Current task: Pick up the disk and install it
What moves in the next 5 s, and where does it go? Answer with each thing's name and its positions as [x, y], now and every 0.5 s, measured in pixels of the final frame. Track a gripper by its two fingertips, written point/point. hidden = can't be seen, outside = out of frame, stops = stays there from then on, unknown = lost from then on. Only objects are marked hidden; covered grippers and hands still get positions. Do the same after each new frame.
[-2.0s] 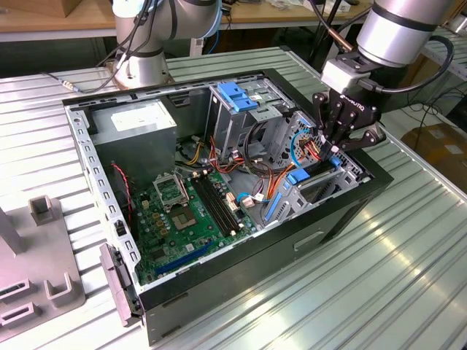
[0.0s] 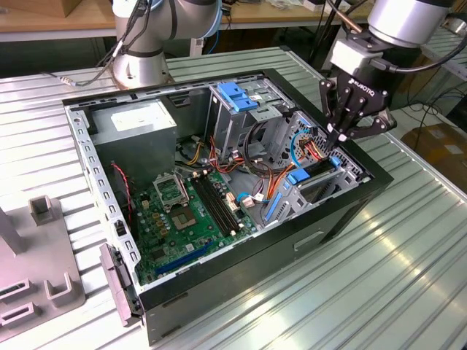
gripper: [332, 146]/[332, 146] [335, 141]/[335, 142] [333, 140]/[333, 140] [331, 138]/[331, 139] [330, 137]/[330, 138] [329, 137]/[330, 137] [329, 137]/[330, 137] [331, 134]/[331, 134] [335, 128]/[335, 128] [337, 123]/[338, 123] [336, 120]/[337, 121]

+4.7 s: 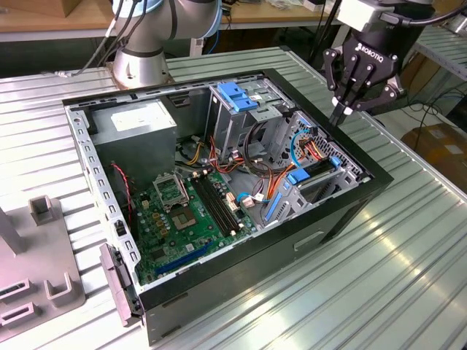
gripper: [337, 121]/[337, 122] [336, 120]/[336, 120] [334, 121]/[334, 121] [330, 123]/[331, 123] [323, 122]/[323, 123] [318, 121]/[319, 122] [313, 121]/[319, 126] [311, 122]/[317, 127] [311, 124]/[317, 129] [310, 127]/[316, 131] [310, 129]/[316, 133]

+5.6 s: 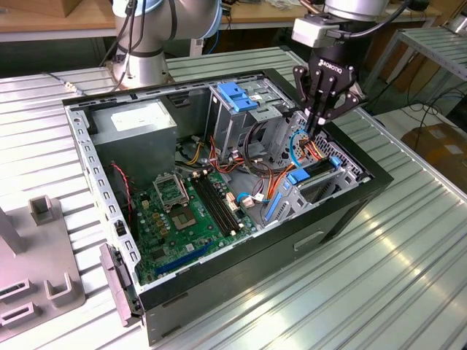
gripper: [312, 130]/[315, 132] [312, 131]/[315, 133] [314, 135]/[317, 137] [319, 141]/[322, 143] [322, 144]/[325, 146] [322, 144]/[325, 146] [325, 152]/[327, 154] [321, 153]/[324, 156] stops

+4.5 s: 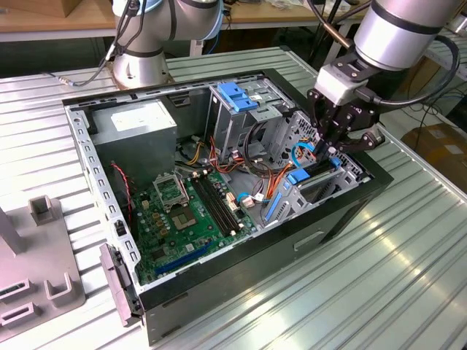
gripper: [320, 152]/[323, 155] [319, 153]/[322, 155] [319, 153]/[321, 156] [318, 154]/[321, 157] [317, 156]/[320, 159] [317, 158]/[319, 160] stops

